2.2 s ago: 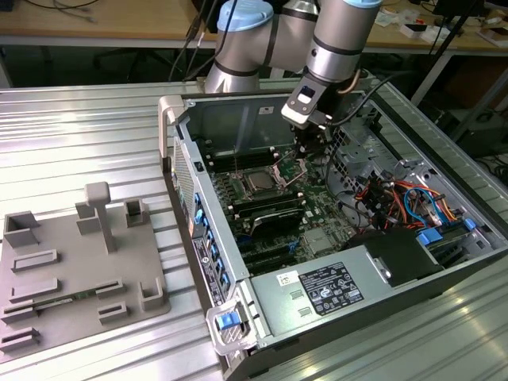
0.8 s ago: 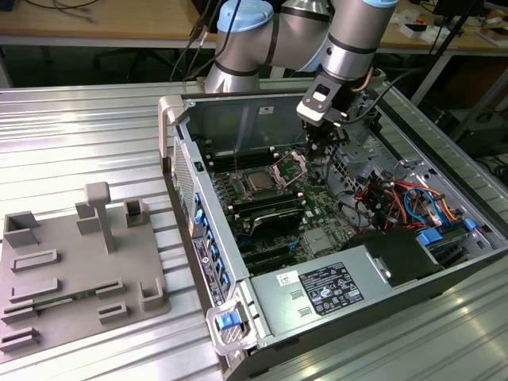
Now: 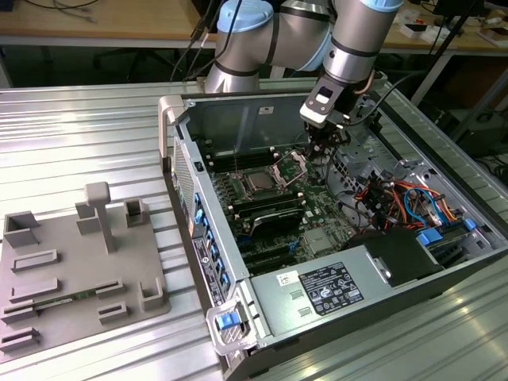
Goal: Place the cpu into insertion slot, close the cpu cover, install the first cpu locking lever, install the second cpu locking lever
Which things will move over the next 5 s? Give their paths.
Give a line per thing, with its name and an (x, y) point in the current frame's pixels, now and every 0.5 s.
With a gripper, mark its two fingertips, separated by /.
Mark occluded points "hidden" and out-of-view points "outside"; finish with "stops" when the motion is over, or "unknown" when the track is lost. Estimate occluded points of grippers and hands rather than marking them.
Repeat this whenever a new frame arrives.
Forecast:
gripper: (315, 149)/(315, 149) (315, 151)/(314, 151) (313, 154)/(313, 153) (310, 154)/(310, 154) (310, 154)/(309, 154) (309, 154)/(309, 154) (307, 155)/(306, 155) (305, 155)/(304, 155) (302, 156)/(302, 156) stops

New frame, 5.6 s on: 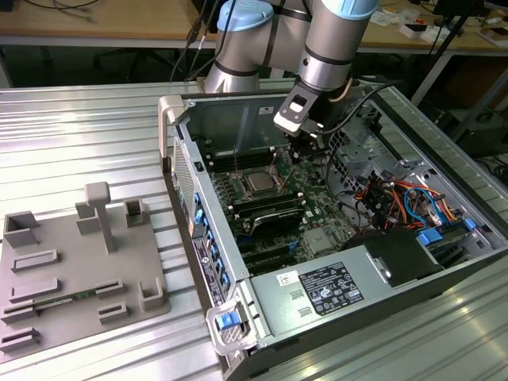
metal CPU socket cover: (282, 166) (280, 166) (272, 171) (260, 180) stops
gripper: (295, 157)/(295, 157) (293, 157)/(293, 157) (290, 158)/(290, 158) (288, 158)/(288, 158) (288, 158)/(288, 158) (286, 159)/(286, 159) (284, 159)/(284, 159) (279, 161)/(278, 160) (274, 162)/(273, 162) (270, 163)/(270, 163) (268, 163)/(268, 163)

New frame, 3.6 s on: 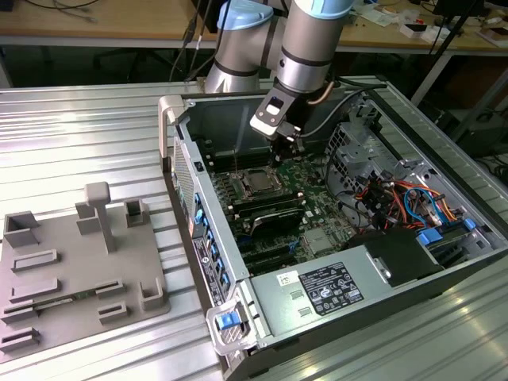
gripper: (278, 161)/(278, 161) (273, 162)/(273, 162) (269, 163)/(269, 163) (268, 163)/(268, 163) (268, 163)/(268, 163) (268, 163)/(268, 163) (262, 166)/(262, 166) (258, 170)/(258, 170) (254, 173)/(254, 173) stops

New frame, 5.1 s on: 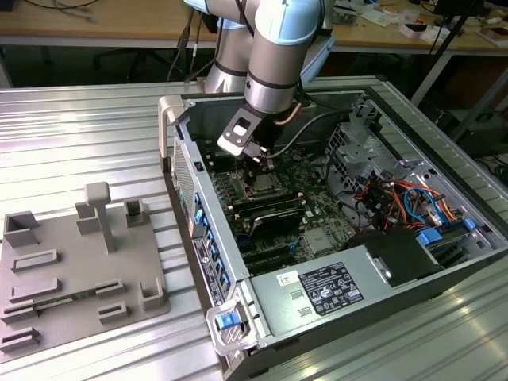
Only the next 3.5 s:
gripper: (252, 176)/(252, 176) (251, 176)/(251, 176) (251, 178)/(251, 178) (252, 175)/(251, 175) (257, 174)/(257, 174) (265, 172)/(265, 172) stops

